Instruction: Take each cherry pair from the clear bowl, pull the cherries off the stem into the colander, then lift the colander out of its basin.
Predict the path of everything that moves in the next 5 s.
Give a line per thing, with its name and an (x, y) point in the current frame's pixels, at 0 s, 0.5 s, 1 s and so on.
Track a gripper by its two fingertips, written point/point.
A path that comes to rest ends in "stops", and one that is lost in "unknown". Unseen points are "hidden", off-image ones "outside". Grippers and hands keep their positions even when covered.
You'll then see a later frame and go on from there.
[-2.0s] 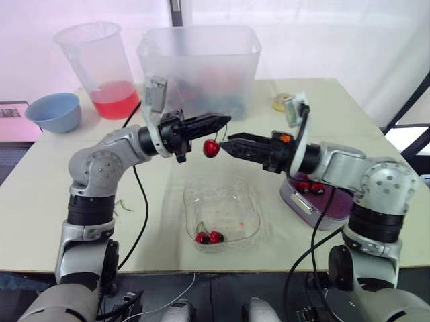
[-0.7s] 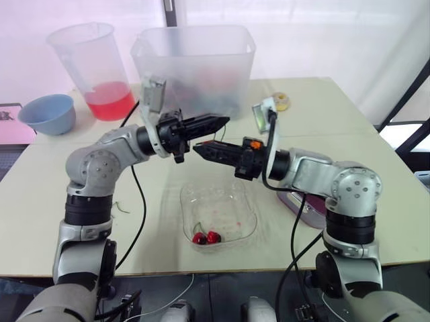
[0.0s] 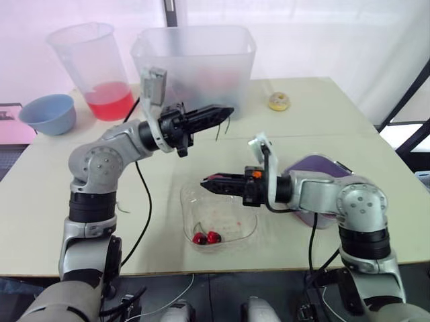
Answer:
red cherry: (216, 181) (316, 189) (342, 193) (331, 194) (331, 193) (331, 191) (330, 189) (328, 187) (325, 185) hidden hidden
green forked cherry stem: (223, 126) (210, 129) (191, 133) (169, 140) (149, 167) (129, 194) (130, 203) stops
left gripper: (232, 108)/(234, 110) (219, 111)/(221, 113) (199, 116)/(201, 118) (175, 125)/(177, 127) (152, 152)/(154, 154) (129, 179)/(131, 180) (122, 157)/(129, 165) (158, 147)/(159, 175) (164, 158)/(163, 192) (155, 171)/(156, 205) (151, 182)/(153, 217)
right gripper: (203, 179)/(200, 184) (305, 188)/(301, 193) (336, 171)/(331, 185) (331, 143)/(324, 171) (315, 147)/(313, 179) (300, 151)/(303, 187) (298, 150)/(303, 187) (290, 169)/(292, 207) (252, 177)/(251, 210) (225, 196)/(222, 220) (212, 220)/(209, 236)

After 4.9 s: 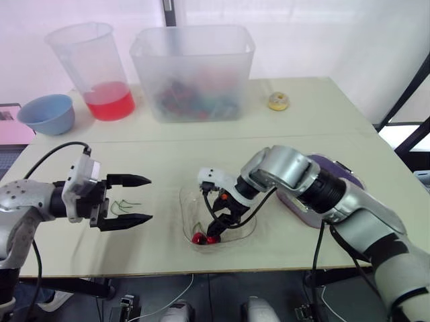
red cherry: (215, 237) (213, 236) (214, 221) (219, 186) (224, 152) (225, 133) (222, 138) (219, 142) (217, 148) (217, 152) (224, 158)
red cherry: (200, 238) (200, 238) (201, 224) (205, 189) (208, 153) (208, 135) (205, 142) (202, 149) (200, 154) (200, 156) (206, 161)
green forked cherry stem: (201, 228) (198, 228) (199, 212) (204, 174) (209, 136) (211, 116) (206, 124) (202, 132) (200, 137) (200, 138) (206, 143)
left gripper: (151, 182)/(153, 217) (151, 184)/(153, 219) (153, 172)/(156, 202) (159, 139)/(163, 158) (165, 105)/(169, 113) (174, 91)/(179, 92) (189, 105)/(193, 106) (204, 119)/(207, 120) (211, 126)/(213, 127) (213, 128)/(215, 130) (220, 133)/(222, 136)
right gripper: (212, 218)/(209, 235) (212, 225)/(211, 239) (214, 215)/(214, 227) (219, 180)/(218, 192) (225, 145)/(223, 157) (226, 126)/(224, 137) (223, 131)/(221, 142) (219, 136)/(217, 146) (219, 132)/(218, 155) (232, 122)/(230, 153) (238, 131)/(237, 154)

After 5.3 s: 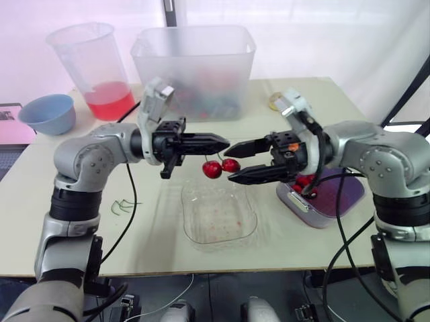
red cherry: (230, 166) (230, 166) (237, 172) (286, 164) (320, 174) (330, 204) (331, 210) (331, 212) (331, 212) (330, 213) hidden
red cherry: (212, 169) (212, 169) (212, 167) (211, 164) (211, 163) (210, 164) (218, 161) (220, 160) (219, 160) (220, 165) (250, 181)
green forked cherry stem: (213, 150) (213, 150) (216, 150) (215, 148) (214, 147) (214, 148) (222, 144) stops
left gripper: (228, 142)/(230, 144) (228, 140)/(230, 143) (228, 139)/(230, 141) (226, 136)/(228, 138) (225, 135)/(227, 137) (224, 135)/(226, 138) (232, 130)/(234, 132) (234, 130)/(236, 132) (234, 131)/(236, 133) (232, 131)/(234, 133) (230, 129)/(232, 131)
right gripper: (223, 154)/(228, 178) (223, 160)/(223, 171) (228, 167)/(230, 178) (277, 160)/(277, 169) (318, 157)/(314, 172) (338, 166)/(331, 191) (246, 154)/(245, 177) (217, 149)/(213, 167) (206, 156)/(204, 165) (208, 162)/(207, 169) (240, 179)/(238, 185)

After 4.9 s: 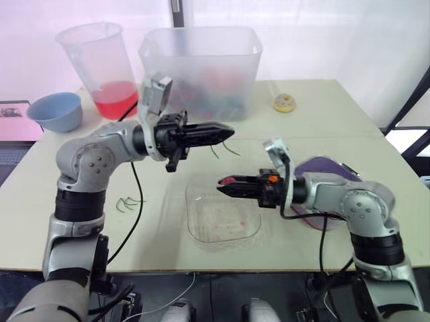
red cherry: (228, 184) (337, 168) (342, 200) (339, 207) (342, 207) (345, 207) (344, 206) (343, 208) (345, 208) hidden hidden
green forked cherry stem: (224, 147) (210, 144) (205, 152) (160, 167) (136, 198) (130, 204) stops
left gripper: (232, 129)/(234, 131) (220, 129)/(222, 131) (214, 137)/(216, 139) (167, 154)/(169, 156) (141, 184)/(143, 186) (125, 157)/(132, 163) (161, 146)/(160, 172) (182, 152)/(181, 178) (187, 154)/(193, 179) (185, 154)/(192, 180) (188, 151)/(195, 178)
right gripper: (218, 182)/(216, 188) (327, 166)/(322, 172) (336, 175)/(324, 193) (318, 125)/(308, 152) (303, 138)/(296, 165) (322, 146)/(315, 171) (404, 184)/(387, 204) (383, 184)/(363, 208) (321, 195)/(306, 212) (313, 198)/(303, 210) (310, 199)/(305, 206)

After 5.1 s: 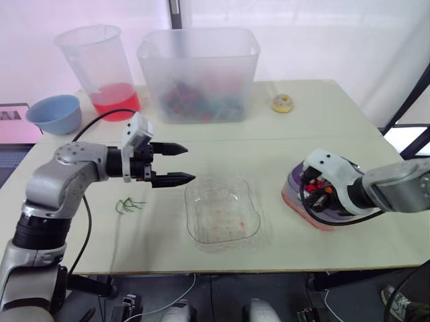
purple colander: (329, 188) (333, 180) (342, 176) (345, 170) (342, 168) (343, 170) (341, 166) (337, 156) (333, 146) (280, 134) (262, 147)
left gripper: (188, 150)/(196, 177) (193, 152)/(199, 180) (195, 151)/(200, 178) (198, 152)/(202, 178) (198, 153)/(201, 180) (198, 151)/(201, 178) (195, 149)/(198, 176) (189, 147)/(193, 174) (182, 146)/(187, 172) (162, 156)/(174, 182) (155, 155)/(170, 182)
right gripper: (310, 199)/(306, 205) (320, 195)/(316, 200) (327, 193)/(323, 198) (325, 186)/(320, 191) (321, 184)/(317, 189) (322, 185)/(318, 190) (321, 180)/(317, 185) (317, 171)/(313, 176) (314, 162)/(310, 168) (270, 148)/(267, 153) (254, 160)/(251, 166)

